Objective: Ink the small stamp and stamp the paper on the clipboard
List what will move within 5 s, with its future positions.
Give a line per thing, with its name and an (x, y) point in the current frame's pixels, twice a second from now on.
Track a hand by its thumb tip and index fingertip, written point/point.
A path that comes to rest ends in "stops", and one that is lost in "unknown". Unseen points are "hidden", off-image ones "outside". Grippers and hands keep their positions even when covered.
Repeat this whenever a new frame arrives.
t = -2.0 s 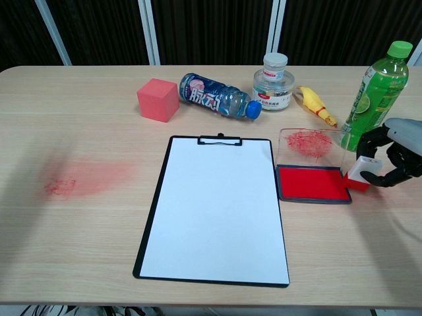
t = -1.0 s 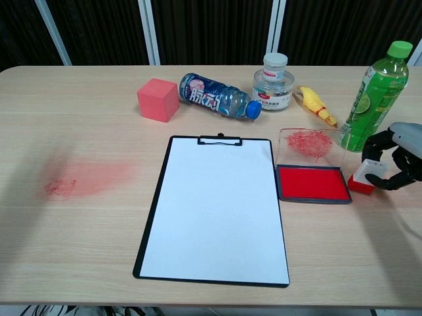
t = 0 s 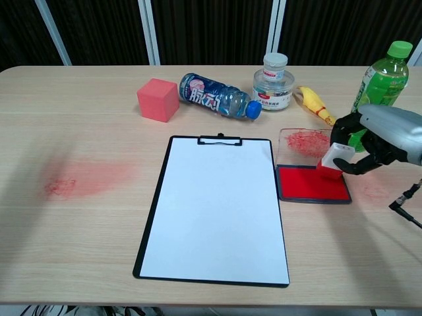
small white and red stamp: (335, 161) (312, 174) (305, 179) (303, 166) (303, 168) (303, 174) (304, 173) (276, 155) (253, 156) (244, 166) (245, 172)
right robot hand: (335, 161)/(334, 146) (312, 175)/(310, 160) (304, 180)/(303, 165) (302, 166)/(302, 151) (302, 169)/(303, 153) (303, 174)/(304, 159) (303, 174)/(304, 159) (275, 155)/(276, 139) (251, 156)/(253, 139) (241, 166)/(243, 150) (242, 173)/(244, 156)

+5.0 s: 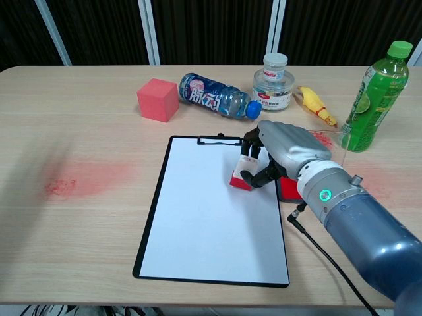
right robot hand: (242, 173)/(244, 157) (245, 176)/(246, 160) (244, 178)/(245, 162) (242, 180)/(243, 164) (241, 180)/(243, 164) (241, 180)/(243, 164) (242, 181)/(244, 164) stops

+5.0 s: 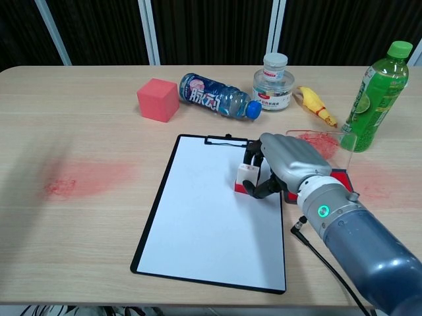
small white and red stamp: (247, 179) (241, 150) (289, 122) (356, 136) (385, 157) (391, 172) (388, 180) (389, 185) (391, 187) stops
right robot hand: (245, 182)/(247, 165) (239, 153)/(241, 134) (288, 124)/(290, 103) (355, 137)/(358, 117) (383, 158)/(387, 139) (390, 174)/(394, 155) (388, 181)/(391, 163) (388, 186)/(391, 168) (389, 188)/(393, 171) (390, 189)/(393, 172) (390, 192)/(393, 174)

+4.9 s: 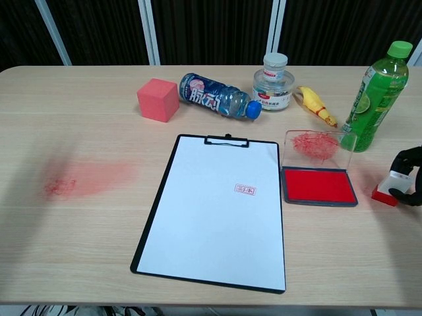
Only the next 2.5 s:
right robot hand: (390, 191)/(393, 173) (391, 194)/(393, 175) (391, 198)/(391, 177) (392, 201)/(386, 178) (394, 207)/(389, 146) outside

